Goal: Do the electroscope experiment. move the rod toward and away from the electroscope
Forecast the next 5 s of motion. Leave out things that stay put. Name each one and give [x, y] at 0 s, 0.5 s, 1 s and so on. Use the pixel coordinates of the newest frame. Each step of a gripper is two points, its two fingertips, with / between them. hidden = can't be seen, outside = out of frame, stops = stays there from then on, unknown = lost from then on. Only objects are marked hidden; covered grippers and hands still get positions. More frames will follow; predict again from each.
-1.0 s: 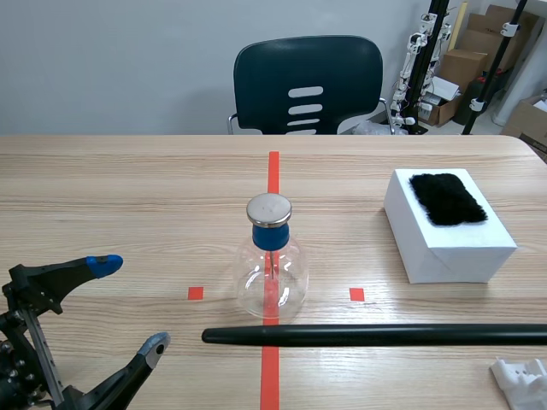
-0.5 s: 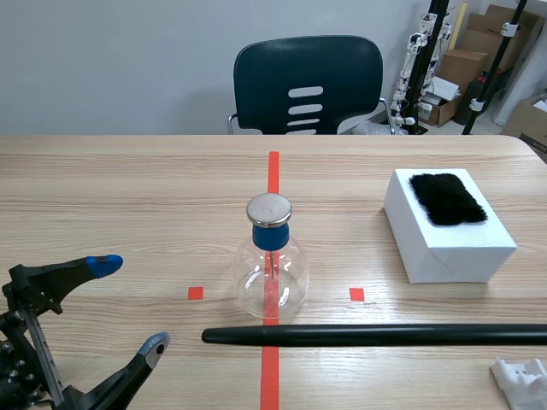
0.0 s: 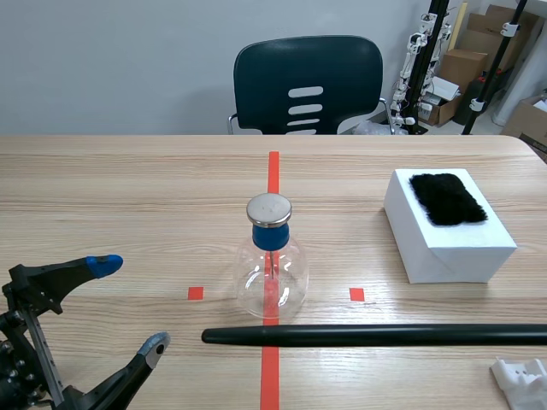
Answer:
black rod: [386, 335] [386, 335] [458, 207] [508, 68] [473, 22] [423, 53] [395, 99] [388, 124] [389, 130] [413, 112] [426, 122]
robot's right gripper: outside outside outside outside outside outside [494, 77]/[497, 65] [487, 92]/[488, 81] [487, 92]/[488, 81] [538, 80]/[543, 67] outside

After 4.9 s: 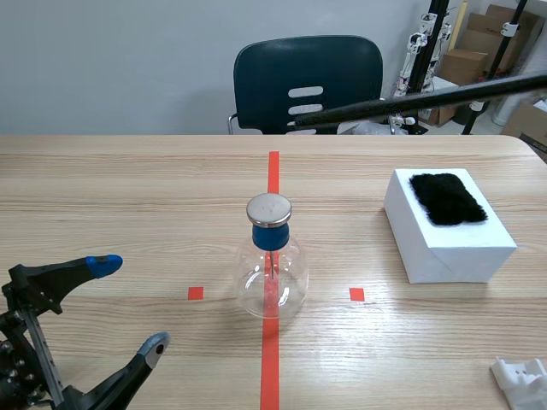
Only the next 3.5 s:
black rod: [427, 100] [421, 209] [435, 228] [441, 236] stops

